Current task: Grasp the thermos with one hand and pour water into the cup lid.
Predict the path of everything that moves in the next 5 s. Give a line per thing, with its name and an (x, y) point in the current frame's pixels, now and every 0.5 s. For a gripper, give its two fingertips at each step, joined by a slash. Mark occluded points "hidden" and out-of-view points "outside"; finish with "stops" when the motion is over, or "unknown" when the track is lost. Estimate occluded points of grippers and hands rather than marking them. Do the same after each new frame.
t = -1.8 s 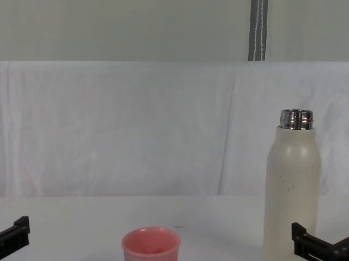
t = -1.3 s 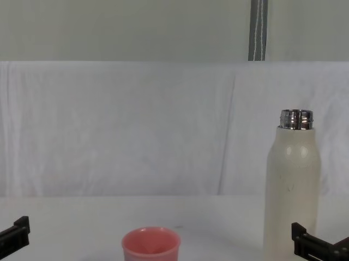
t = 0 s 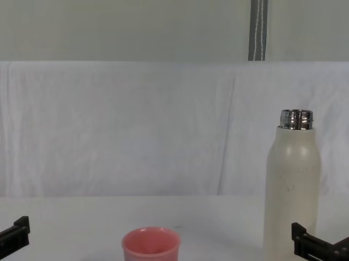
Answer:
robot's right gripper: (293, 223)/outside (293, 223)/outside (293, 223)/outside (296, 226)/outside (300, 224)/outside (290, 223)/(340, 220) (280, 223)/(328, 220) (274, 222)/(321, 219) (275, 215)/(320, 214) (268, 209)/(313, 208) (261, 207)/(305, 206)

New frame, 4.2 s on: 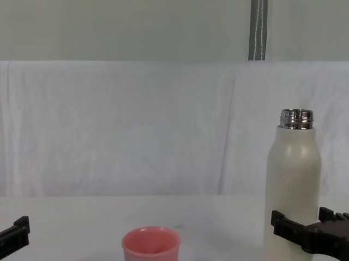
cream thermos with steel neck: (292, 194) (291, 194) (290, 193) (289, 193) (289, 193) (289, 193) (289, 193) (288, 190) (289, 182) (289, 171) (290, 162)
robot's right gripper: (272, 211)/(318, 210) (265, 208)/(310, 207) (260, 207)/(304, 206) (259, 208)/(303, 207) (260, 208)/(302, 207) (260, 208)/(302, 207) (260, 208)/(302, 207) (260, 208)/(302, 207) (262, 198)/(304, 195) (265, 189)/(307, 177) (267, 182)/(309, 163)

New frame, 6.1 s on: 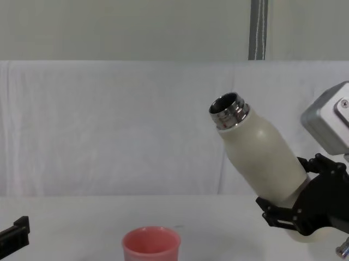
cream thermos with steel neck: (272, 170) (257, 177) (257, 179) (266, 183) (272, 189) (272, 189) (270, 191) (265, 200) (261, 199) (258, 197) (254, 195)
robot's right gripper: (257, 197)/(292, 161) (247, 207)/(274, 165) (251, 208)/(275, 164) (261, 210)/(284, 164) (269, 216)/(290, 168) (271, 215)/(289, 167) (269, 217)/(285, 167) (266, 225)/(278, 174) (262, 227)/(273, 176) (259, 224)/(268, 173) (256, 218)/(264, 167)

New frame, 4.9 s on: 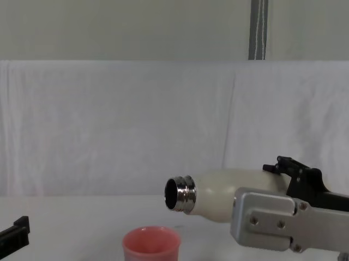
cream thermos with steel neck: (255, 196) (253, 192) (250, 189) (246, 190) (246, 193) stops
robot's right gripper: (257, 219)/(265, 168) (254, 214)/(262, 163) (252, 212)/(260, 161) (249, 213)/(257, 161) (249, 216)/(256, 164) (249, 216)/(256, 165) (250, 217)/(256, 166) (251, 218)/(257, 167) (251, 217)/(256, 165) stops

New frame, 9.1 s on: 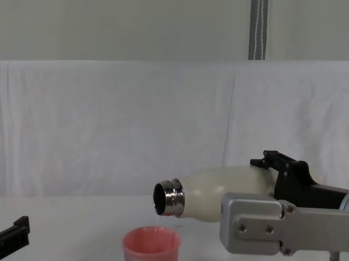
cream thermos with steel neck: (242, 192) (242, 192) (243, 192) (243, 192) (242, 191) (241, 191) (241, 191) (241, 194) (242, 191) (247, 180) (253, 169)
robot's right gripper: (248, 214)/(252, 162) (247, 214)/(252, 163) (248, 214)/(253, 162) (248, 213)/(253, 161) (247, 212)/(252, 161) (247, 212)/(251, 161) (247, 212)/(251, 161) (245, 216)/(250, 164) (246, 218)/(251, 166) (248, 216)/(256, 164) (247, 200)/(267, 153)

